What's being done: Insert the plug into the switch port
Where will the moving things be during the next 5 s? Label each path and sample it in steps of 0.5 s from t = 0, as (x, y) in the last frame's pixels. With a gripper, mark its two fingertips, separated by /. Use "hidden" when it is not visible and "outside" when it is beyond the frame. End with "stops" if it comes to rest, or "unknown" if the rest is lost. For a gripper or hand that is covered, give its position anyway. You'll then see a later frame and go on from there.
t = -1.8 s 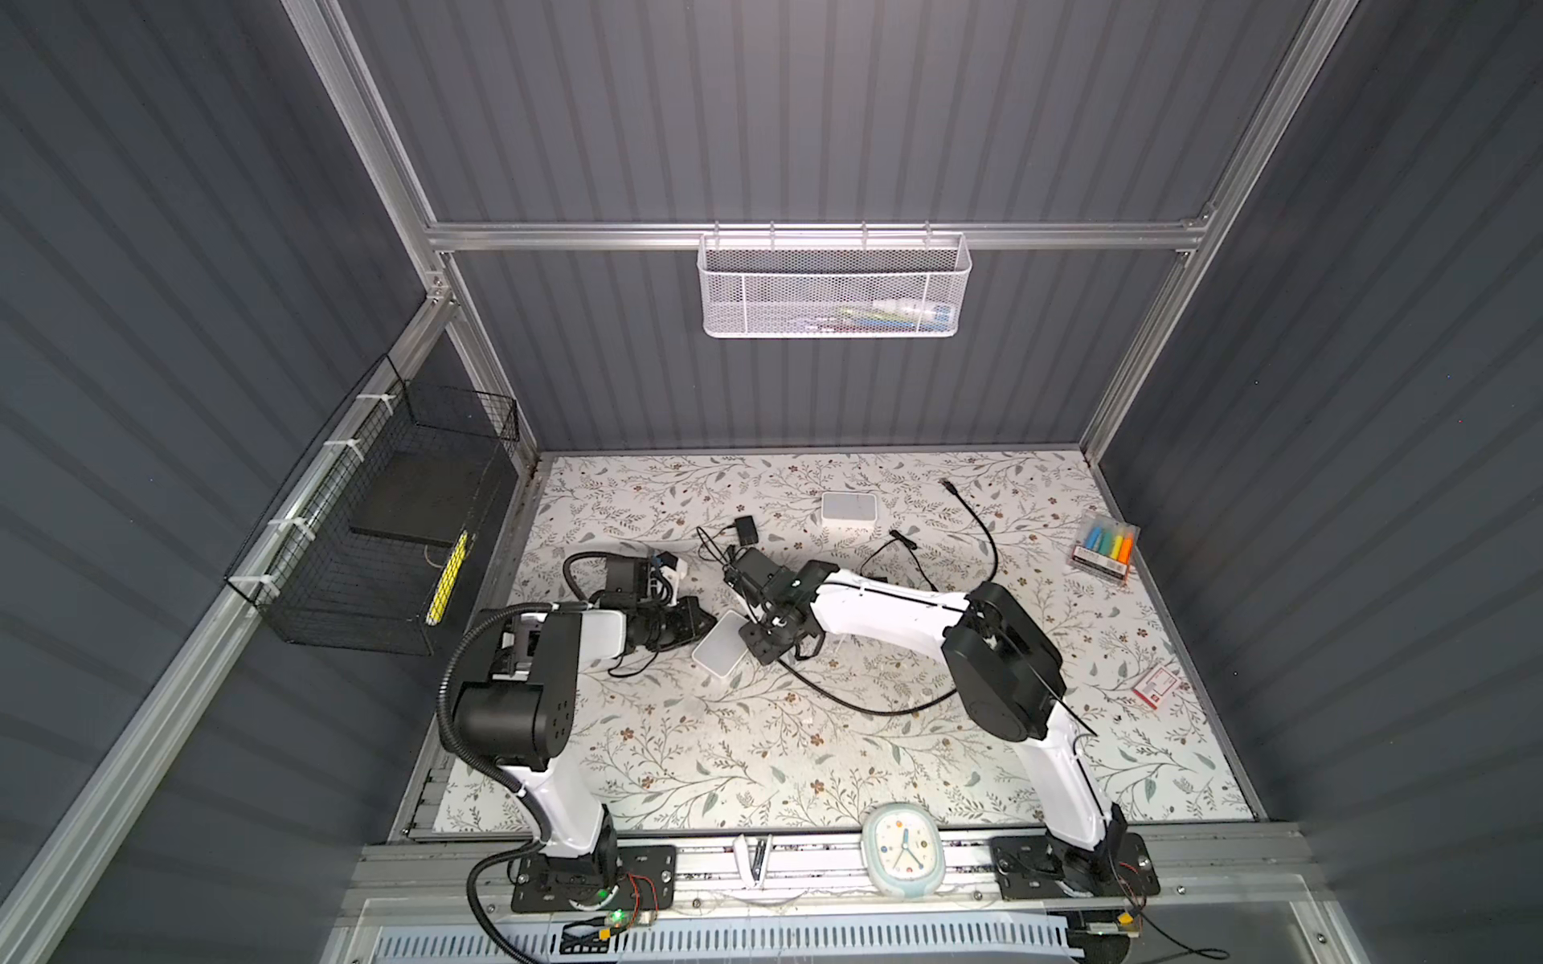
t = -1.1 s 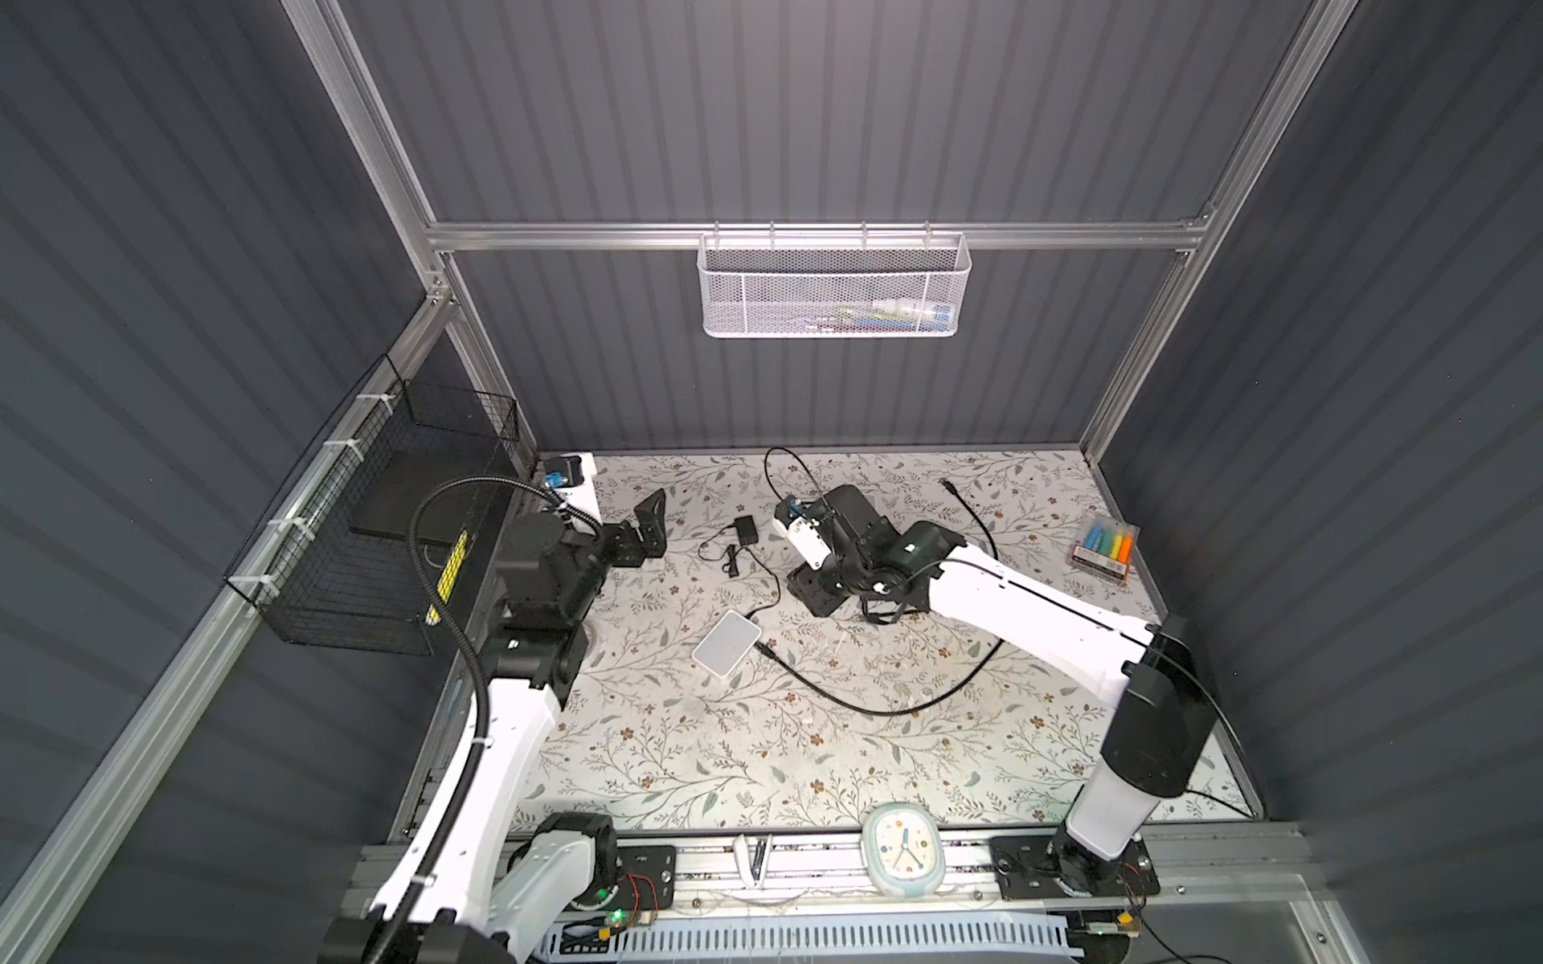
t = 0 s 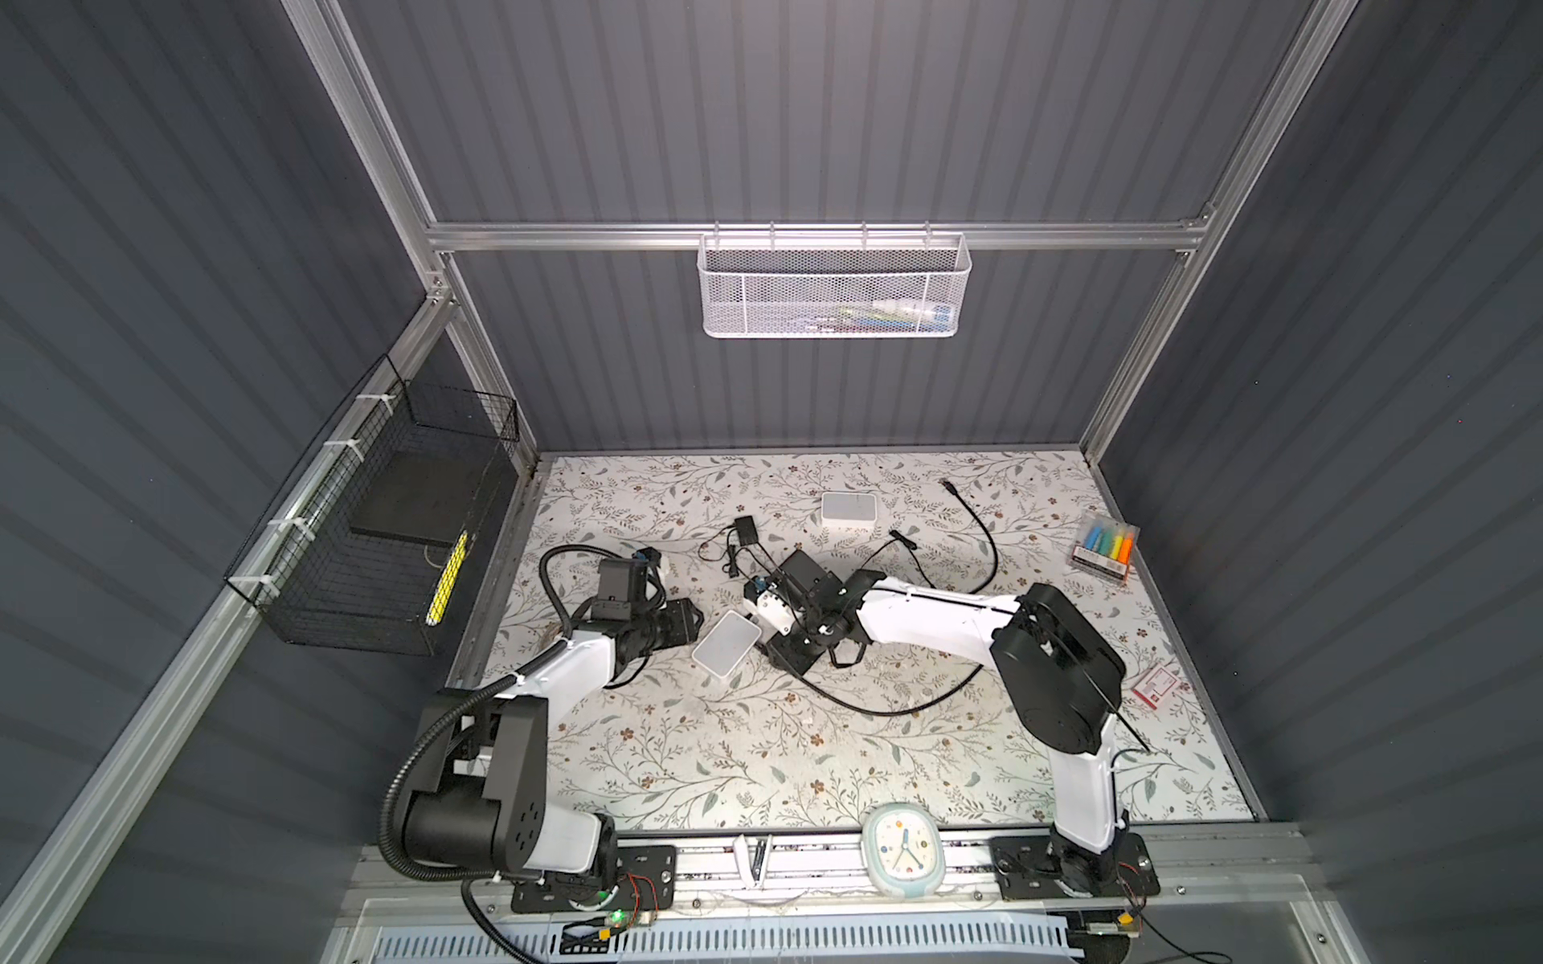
robot's left gripper: (677, 622)/(701, 617) (686, 626)/(709, 621) (694, 632)/(716, 628) (696, 630)/(718, 627) (704, 630)/(725, 627) (710, 629)/(730, 626) (713, 629)/(733, 627) (717, 630)/(735, 628) (726, 626)/(742, 626) (733, 622)/(748, 622) (738, 618)/(751, 618)

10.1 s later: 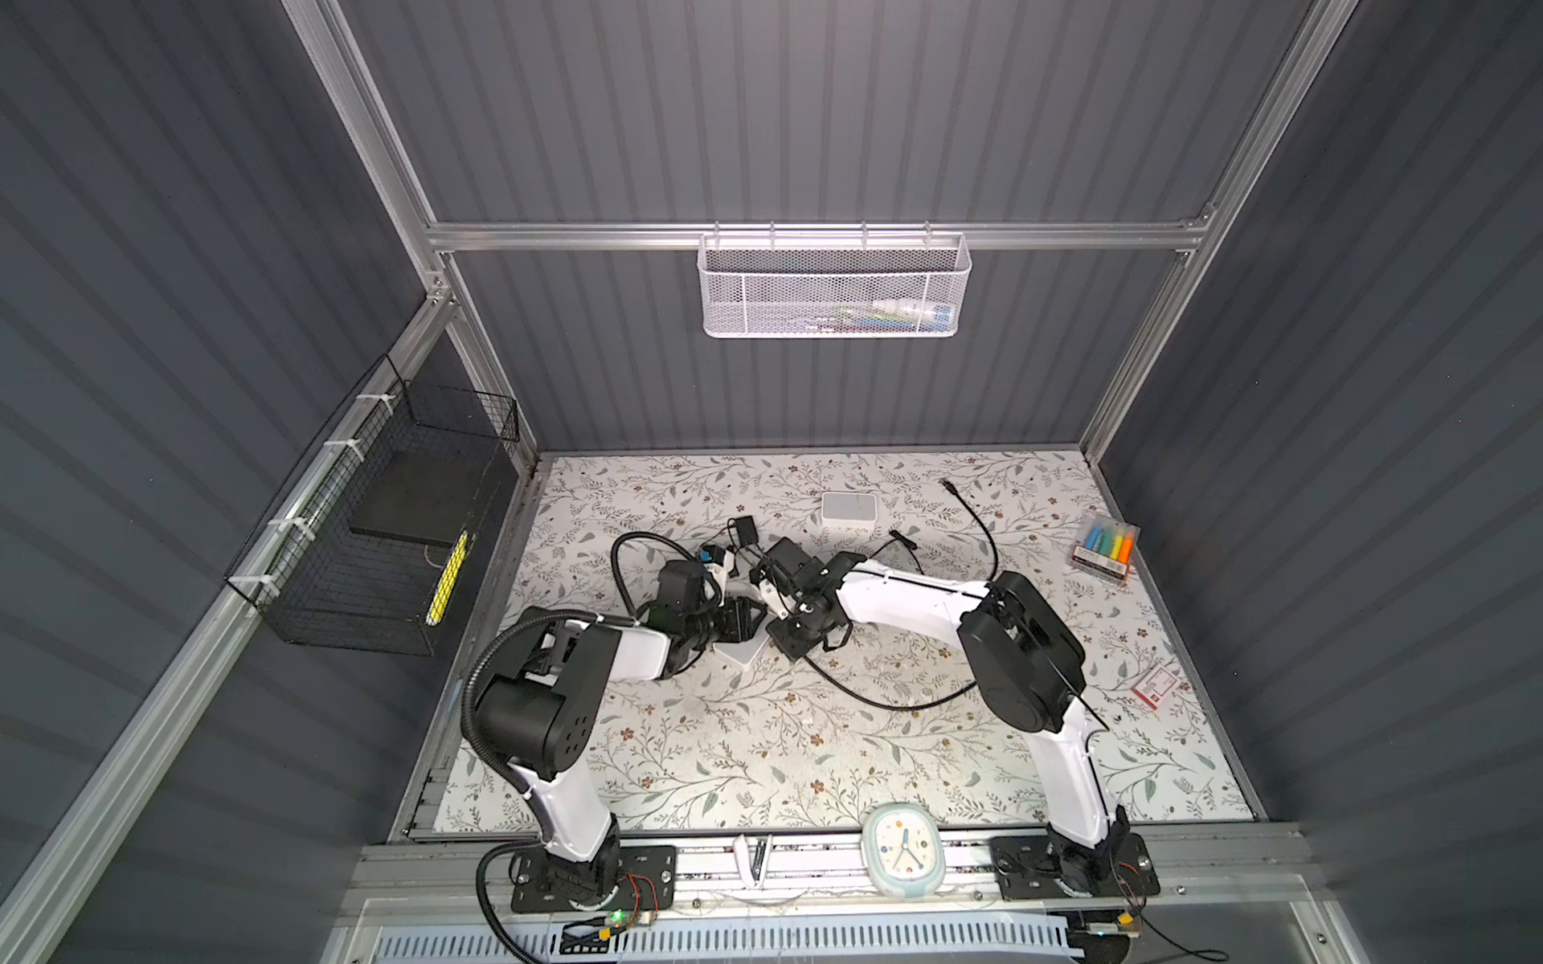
white network switch: (745, 636) (733, 639) (731, 640) (730, 641) (730, 641) hidden hidden (716, 699) (703, 661) (684, 660) (681, 657)
black ethernet cable: (928, 636) (926, 631) (926, 631) (926, 631) (926, 631) (927, 621) (929, 595) (931, 569) stops
black ethernet cable: hidden hidden hidden (891, 612) (897, 612) (891, 612) (874, 612) (858, 612) (768, 544) (721, 544) (700, 535)
robot's left gripper: (746, 613)/(768, 613) (707, 632)/(738, 630) (758, 581)/(790, 596) (842, 659)/(857, 691) (839, 662)/(847, 692) (808, 666)/(810, 679) (788, 681)/(788, 682) (794, 649)/(794, 650) (736, 589)/(737, 590) (716, 577)/(717, 578) (695, 590)/(708, 593)
robot's right gripper: (783, 645)/(786, 642) (761, 623)/(778, 612) (874, 581)/(900, 576) (959, 566)/(990, 568) (959, 576)/(989, 579) (956, 578)/(985, 581) (954, 578)/(982, 581) (950, 568)/(978, 572) (933, 565)/(961, 569) stops

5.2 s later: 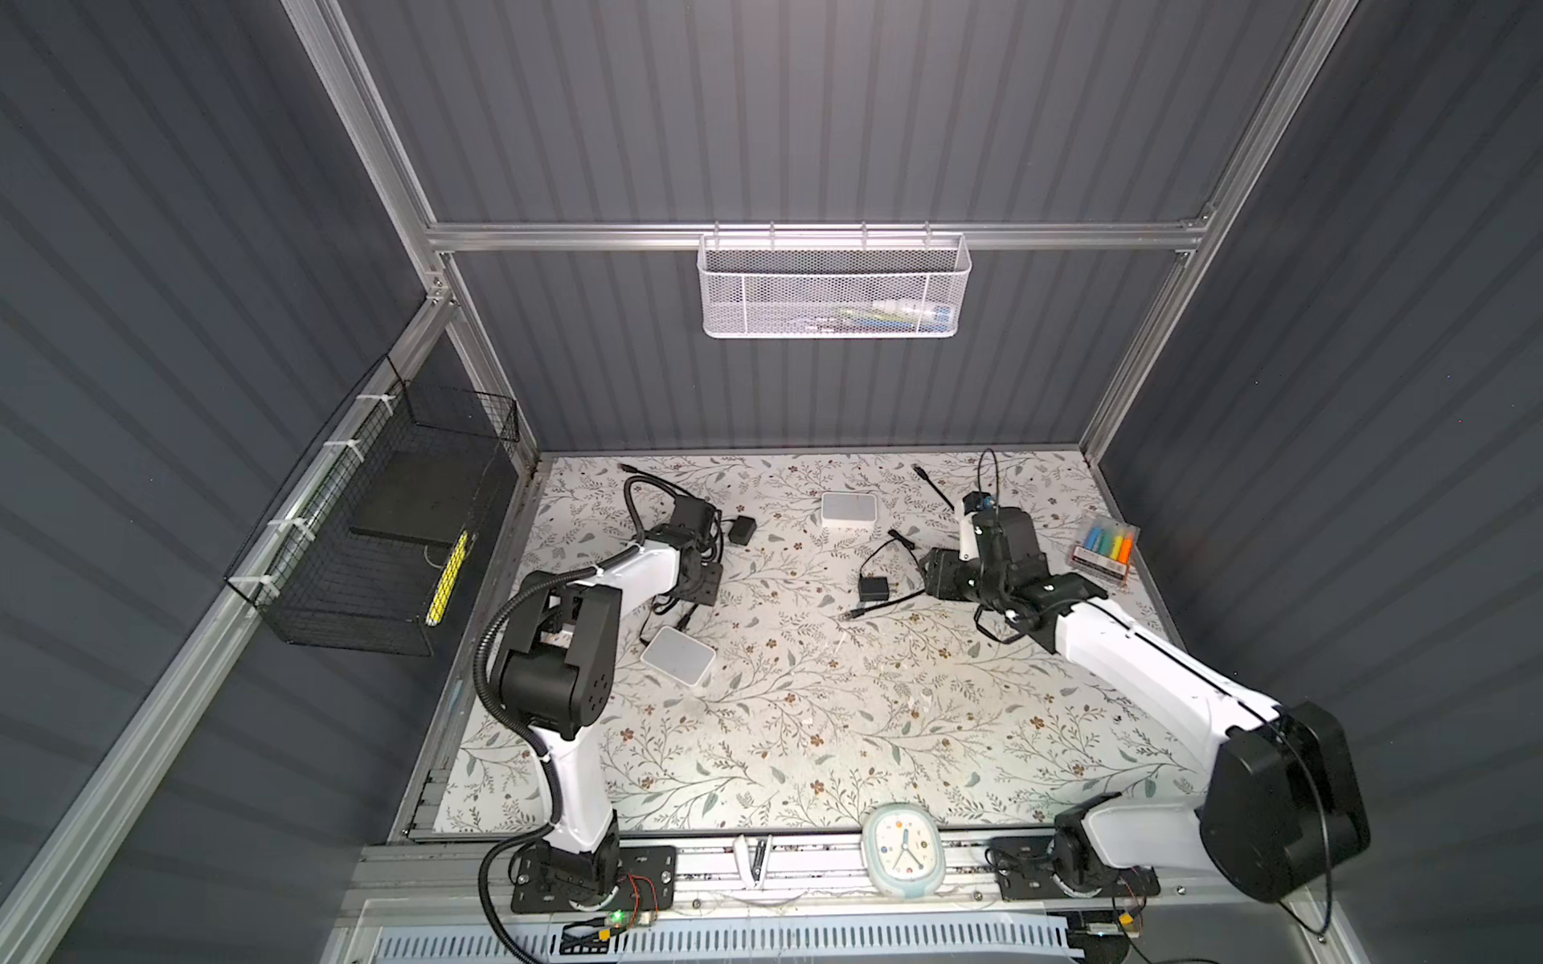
robot's left gripper: (682, 583)/(711, 589) (702, 512)/(740, 526) (703, 528)/(741, 544) (699, 538)/(737, 554) (713, 547)/(748, 562) (717, 551)/(751, 565) (721, 551)/(754, 565) (735, 553)/(766, 568) (801, 566)/(827, 590) (877, 575)/(898, 605) (908, 564)/(924, 596)
robot's right gripper: (920, 563)/(950, 566) (916, 565)/(943, 563) (923, 574)/(940, 571) (922, 584)/(925, 583) (920, 558)/(929, 558) (918, 591)/(931, 590) (924, 596)/(931, 596) (932, 583)/(935, 583) (934, 590)/(936, 589) (926, 596)/(928, 596) (921, 607)/(923, 606)

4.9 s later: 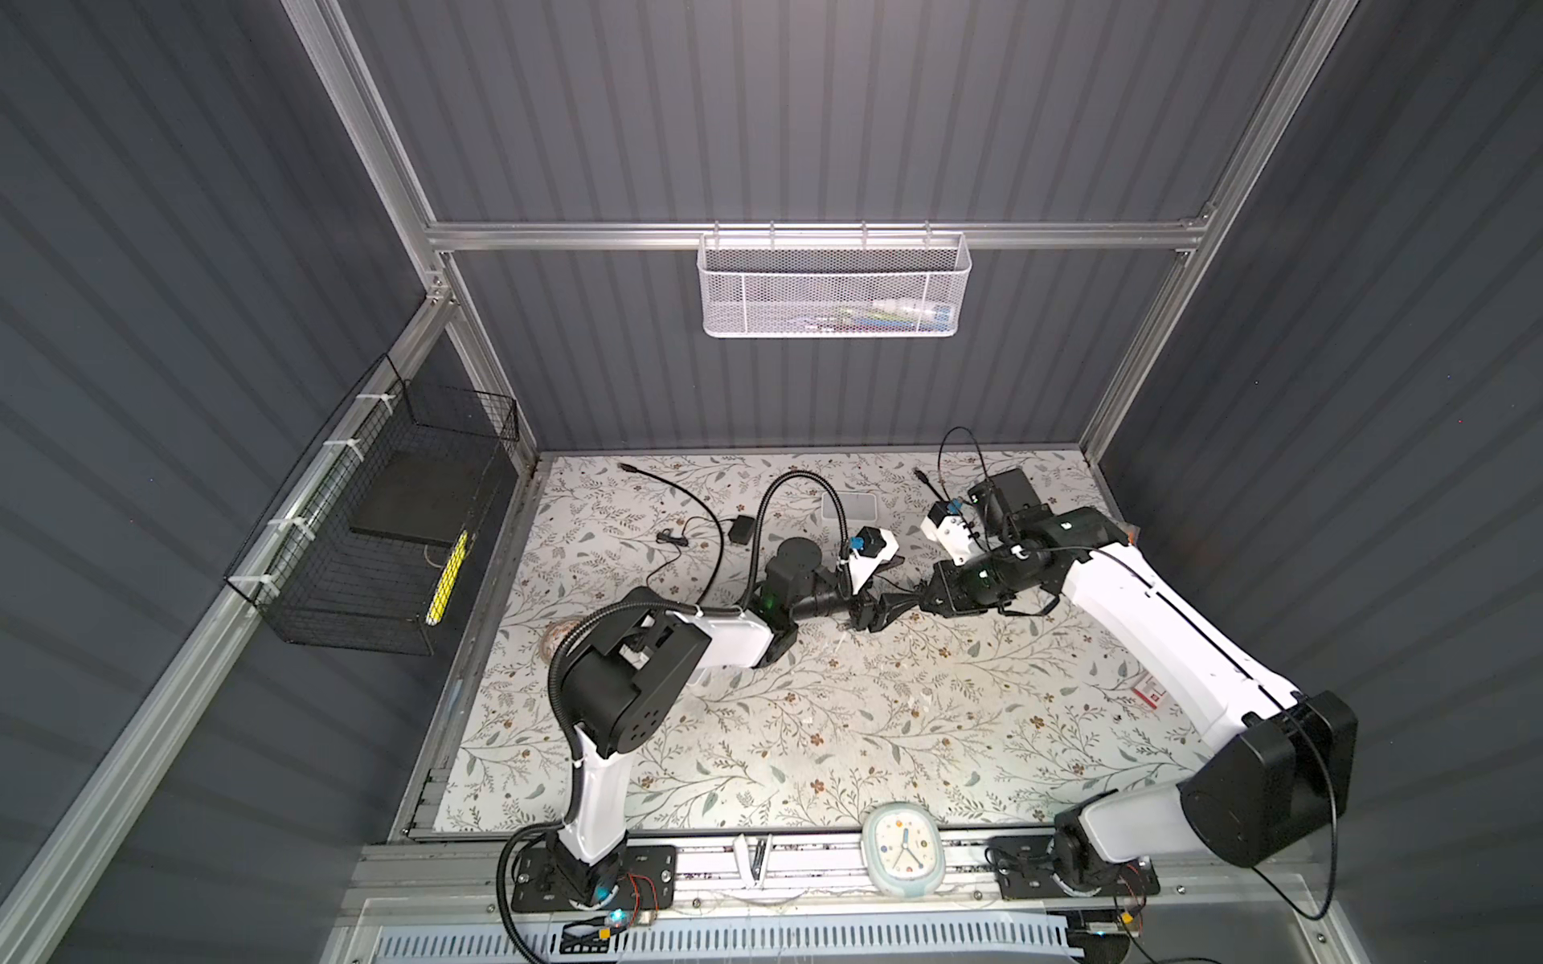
robot's left gripper: (903, 560)/(921, 594) (921, 583)/(923, 589) (916, 575)/(928, 606) (927, 589)/(930, 599) (925, 592)/(925, 592) (906, 573)/(906, 573) (908, 583)/(908, 583) (911, 579)/(911, 579) (912, 579)/(912, 579) (912, 577)/(912, 577) (898, 560)/(910, 584)
robot's right gripper: (921, 606)/(923, 606) (921, 607)/(923, 606) (921, 605)/(923, 605) (919, 602)/(922, 602) (931, 578)/(950, 577) (932, 578)/(947, 575) (893, 553)/(900, 550) stops

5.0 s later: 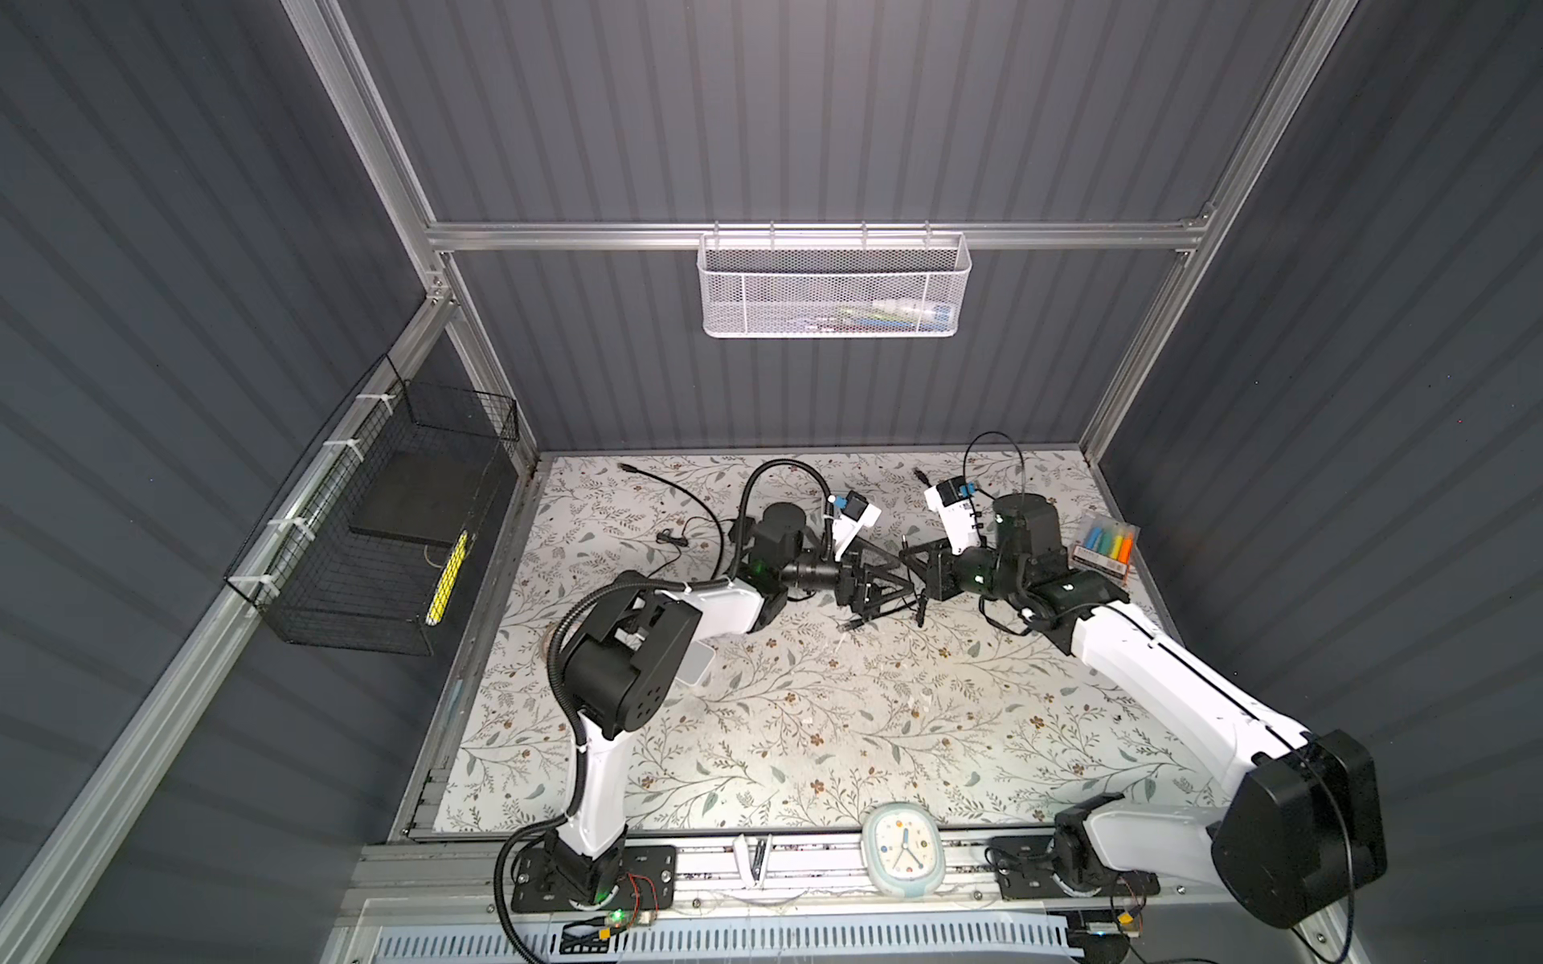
white network switch: (846, 511) (846, 511) (846, 511) (846, 511) (848, 514) (853, 520) (866, 530) (835, 569) (811, 615) (804, 627) (803, 629)
black power adapter with cord: (880, 598) (882, 593) (882, 593) (882, 593) (882, 593) (881, 592) (878, 591) (876, 596) (950, 576) (926, 605) (891, 622)
robot's left gripper: (898, 560)/(910, 584) (807, 448)/(850, 470) (821, 461)/(859, 484) (840, 465)/(874, 490) (844, 479)/(873, 504) (841, 491)/(867, 520) (855, 521)/(870, 547) (816, 565)/(831, 595) (779, 614)/(796, 647) (767, 604)/(793, 647) (754, 593)/(787, 621)
robot's right gripper: (902, 554)/(903, 554) (925, 531)/(926, 531) (908, 537)/(910, 537) (902, 536)/(903, 536) (901, 538)/(902, 538) (899, 539)/(900, 539) (897, 542)/(899, 542) (909, 538)/(910, 538) (956, 492)/(958, 492) (951, 517)/(953, 517) (916, 558)/(917, 557)

